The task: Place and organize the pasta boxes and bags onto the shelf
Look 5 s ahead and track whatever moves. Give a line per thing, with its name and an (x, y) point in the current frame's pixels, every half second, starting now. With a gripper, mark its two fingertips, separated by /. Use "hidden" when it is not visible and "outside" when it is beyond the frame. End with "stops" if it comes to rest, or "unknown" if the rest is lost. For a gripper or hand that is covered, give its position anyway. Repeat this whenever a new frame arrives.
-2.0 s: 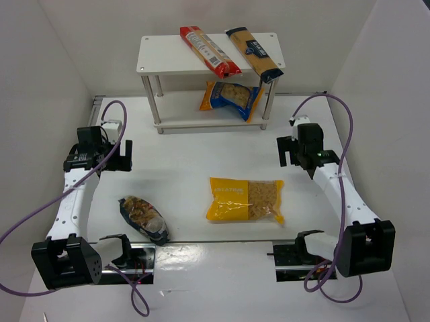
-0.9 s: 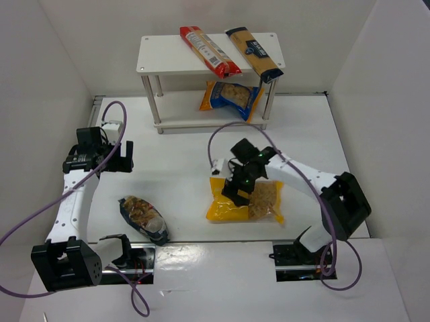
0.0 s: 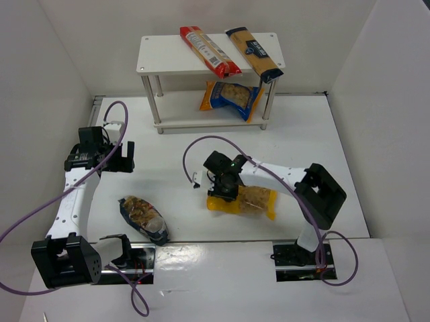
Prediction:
yellow pasta bag: (241, 198) (221, 192) (207, 181) (202, 167) (200, 168) (199, 174) (196, 180) (195, 185) (195, 187) (194, 187) (188, 193)
robot's left gripper: (110, 163)/(133, 165) (110, 163)/(133, 165) (111, 162)/(134, 165) (153, 161)/(167, 176) (163, 158)/(171, 178) (162, 155)/(168, 177) (163, 154)/(167, 176) (165, 155)/(168, 177) (174, 174)/(172, 187) (170, 179)/(169, 185) (169, 178)/(169, 180)
robot's right gripper: (228, 201)/(228, 196) (211, 191)/(212, 188) (196, 173)/(196, 170) (199, 158)/(199, 156) (199, 161)/(198, 159) (197, 166)/(196, 165) (192, 173)/(191, 172) (191, 178)/(190, 177) (190, 179)/(189, 178) (191, 180)/(190, 179) (194, 183)/(187, 171)

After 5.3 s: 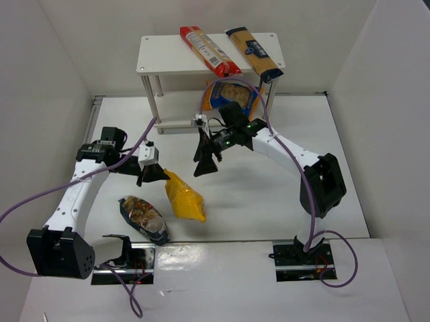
yellow pasta bag: (185, 197) (185, 196) (185, 195) (185, 196) (184, 195) (194, 183) (199, 176) (200, 174) (200, 173) (197, 175) (191, 177)
robot's left gripper: (170, 177)/(170, 177) (172, 174)/(172, 174) (171, 173)/(171, 173) (171, 173)/(171, 173) (169, 173)/(169, 173) (147, 153)/(154, 163) (125, 153)/(137, 159) (117, 151)/(130, 155) (116, 151)/(128, 155) (116, 151)/(128, 156) (113, 151)/(132, 157)
robot's right gripper: (193, 175)/(193, 161) (191, 179)/(196, 157) (184, 203)/(189, 180) (183, 201)/(191, 180) (182, 195)/(183, 194) (191, 182)/(192, 179) (197, 179)/(198, 176) (200, 175)/(200, 173) (196, 178)/(196, 173) (180, 184)/(185, 159) (222, 189)/(222, 166)

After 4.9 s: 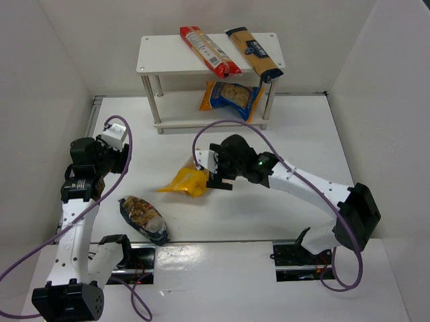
yellow pasta bag: (191, 177) (191, 177) (191, 177) (190, 177) (185, 176) (176, 174) (186, 172) (187, 168) (190, 159) (196, 148) (197, 142)
robot's left gripper: (115, 151)/(131, 157) (111, 150)/(135, 159) (112, 152)/(135, 161) (112, 152)/(135, 161) (113, 153)/(136, 161) (113, 153)/(135, 161) (113, 153)/(136, 161) (116, 152)/(138, 161) stops
robot's right gripper: (215, 182)/(218, 158) (219, 181)/(218, 158) (218, 183)/(216, 161) (213, 184)/(210, 162) (207, 184)/(203, 164) (194, 171)/(194, 168) (202, 167)/(202, 163) (204, 165)/(204, 162) (201, 157)/(202, 154) (203, 146)/(204, 143) (202, 142)/(203, 139)

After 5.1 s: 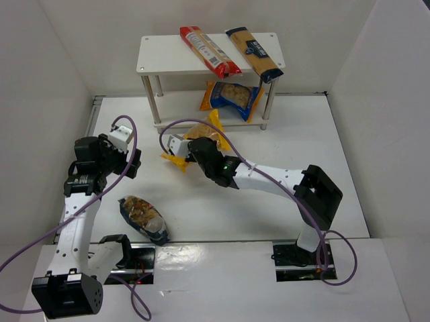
yellow pasta bag: (198, 141) (197, 133) (204, 115) (201, 118) (201, 112) (200, 106) (198, 104) (195, 102) (191, 102) stops
robot's right gripper: (202, 141)/(203, 138) (201, 131)/(202, 129) (207, 114)/(209, 111) (204, 116)/(205, 113) (204, 110)/(206, 108) (205, 104)/(207, 102) (202, 104)/(204, 102) (199, 103)/(201, 101) (197, 102)/(199, 100) (194, 107)/(201, 99) (195, 117)/(202, 106)

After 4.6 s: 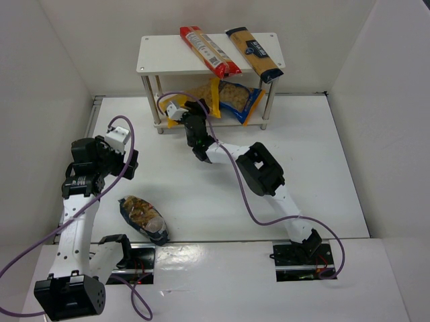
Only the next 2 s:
robot's right gripper: (194, 108)/(202, 99) (194, 117)/(202, 106) (195, 126)/(205, 112) (229, 148)/(245, 131) (270, 149)/(291, 144)

